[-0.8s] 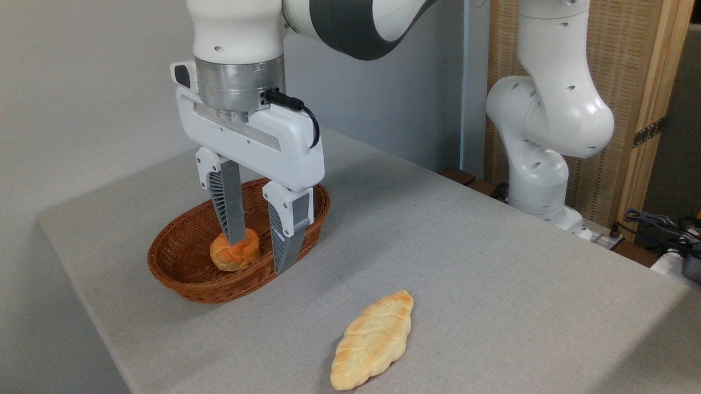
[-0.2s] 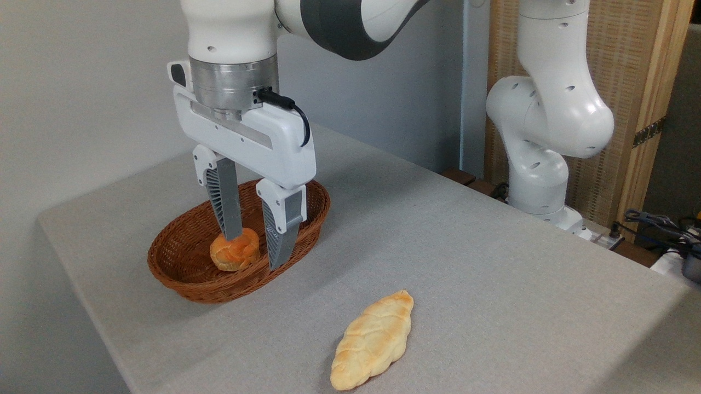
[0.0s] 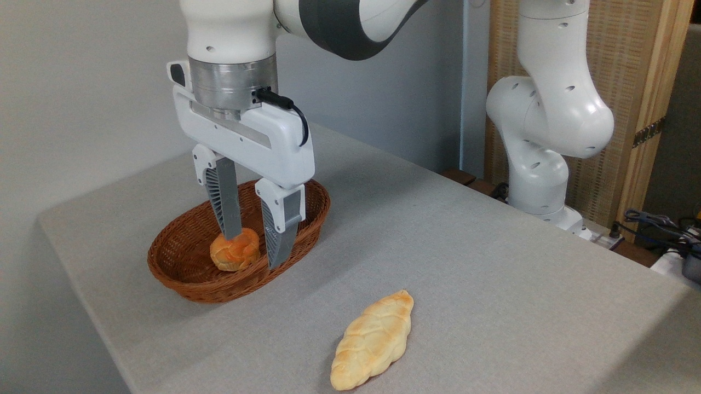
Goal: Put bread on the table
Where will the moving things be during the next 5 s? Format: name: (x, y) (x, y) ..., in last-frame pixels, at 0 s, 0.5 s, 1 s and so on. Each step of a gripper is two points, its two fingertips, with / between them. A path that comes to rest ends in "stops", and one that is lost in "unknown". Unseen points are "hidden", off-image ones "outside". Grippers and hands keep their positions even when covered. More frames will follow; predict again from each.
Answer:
round orange bread roll: (234, 250) (234, 250) (234, 250) (234, 250) (234, 247) (232, 248) (234, 239) (236, 229) (294, 275) (320, 308) (328, 324)
robot gripper: (231, 238)/(273, 268) (220, 222)/(255, 249) (217, 219)/(246, 243) (222, 230)/(248, 254) (225, 239)/(248, 262) (227, 245)/(244, 264) (228, 233)/(245, 248) (229, 221)/(245, 232) (288, 268)/(305, 278) (294, 279)/(323, 298) (287, 278)/(325, 304)

